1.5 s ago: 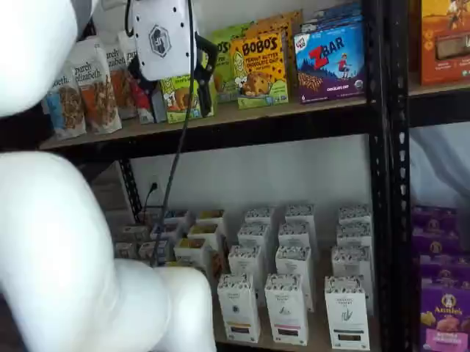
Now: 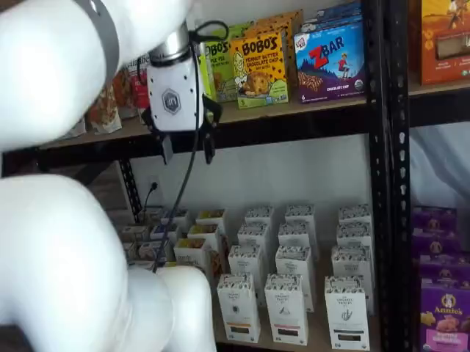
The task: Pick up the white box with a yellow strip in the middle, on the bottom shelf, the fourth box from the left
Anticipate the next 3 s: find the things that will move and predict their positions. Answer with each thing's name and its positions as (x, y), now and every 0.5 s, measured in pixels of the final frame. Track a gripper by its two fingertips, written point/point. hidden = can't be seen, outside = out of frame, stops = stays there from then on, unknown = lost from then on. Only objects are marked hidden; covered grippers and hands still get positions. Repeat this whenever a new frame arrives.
gripper: (170, 155)/(209, 155) (170, 186)/(206, 187) (167, 213)/(200, 213) (163, 222)/(193, 222) (177, 229)/(206, 228) (186, 240)/(213, 239) (191, 256)/(217, 256)

